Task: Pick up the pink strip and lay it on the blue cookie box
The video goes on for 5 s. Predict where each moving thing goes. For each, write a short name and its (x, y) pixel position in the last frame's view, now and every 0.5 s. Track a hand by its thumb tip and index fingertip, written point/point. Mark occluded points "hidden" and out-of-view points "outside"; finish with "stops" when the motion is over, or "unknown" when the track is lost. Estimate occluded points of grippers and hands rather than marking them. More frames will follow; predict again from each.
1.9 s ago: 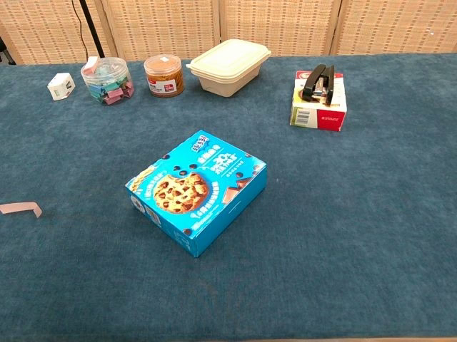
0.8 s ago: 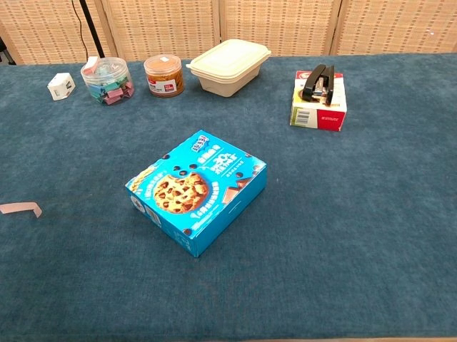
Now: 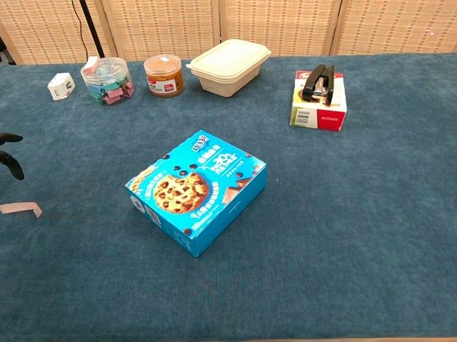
pink paper strip: (21, 207) (21, 207) (21, 207) (21, 207) (22, 207) (19, 211) (31, 180) (101, 124) (146, 145) (178, 163) (185, 170)
left robot hand: (0, 208)/(21, 177) (0, 210)/(13, 189) (1, 212)/(10, 197) (5, 211)/(14, 201) (11, 209)/(18, 202) (12, 204)/(16, 202) (25, 174)/(30, 171) (96, 117)/(103, 116) (141, 139)/(147, 138) (172, 156)/(185, 150) (172, 147)/(216, 105)

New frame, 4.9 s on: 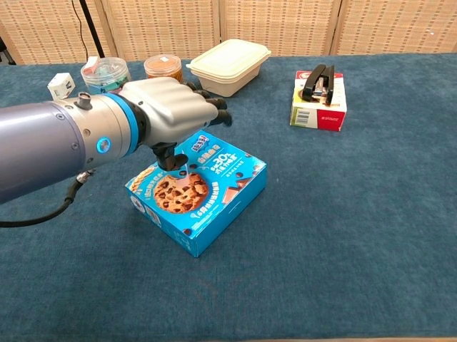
pink paper strip: (185, 170) (185, 170) (185, 170) (185, 170) (185, 170) (185, 170) (185, 170) (185, 170) (188, 170) (193, 170) (195, 170)
left robot hand: (184, 158)/(228, 123) (125, 102)/(168, 37) outside outside outside outside outside outside outside outside outside
right robot hand: outside outside outside (376, 143)/(314, 90) (294, 128)/(246, 118) (205, 132)/(175, 145) (184, 150)/(164, 158) (183, 160)/(166, 164) (191, 164)/(175, 168) (210, 164)/(196, 168) (219, 170)/(203, 172)

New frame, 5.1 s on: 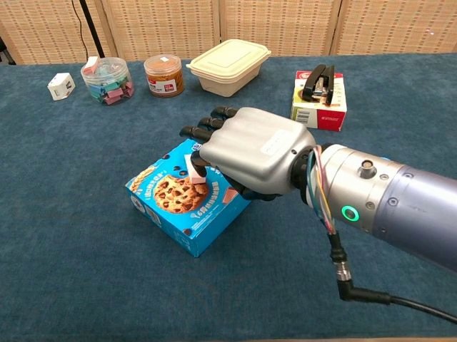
pink paper strip: (195, 170) (196, 177) (193, 180) (192, 182) (193, 182) (193, 182) (193, 182) (195, 182) (201, 182) stops
right robot hand: (221, 171)/(204, 174) (216, 184)/(199, 186) (210, 189)/(193, 191) (201, 189)/(191, 192) (200, 187)/(193, 190) (195, 186)/(176, 183) (197, 188)/(181, 187) (202, 188)/(187, 188) (209, 189)/(195, 190) (212, 191)/(199, 191) (207, 196)/(195, 197)

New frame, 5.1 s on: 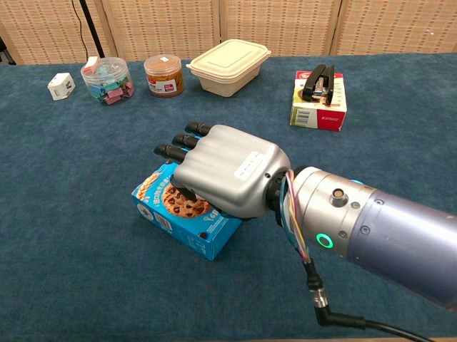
right robot hand: (206, 197)/(193, 199) (206, 193)/(196, 194) (202, 190)/(191, 190) (201, 194)/(192, 195) (207, 192)/(196, 192) (217, 193)/(207, 193) (216, 197)/(206, 197) (215, 195)/(205, 195) (216, 182)/(195, 179) (291, 126)/(230, 58) (450, 140)/(413, 36)

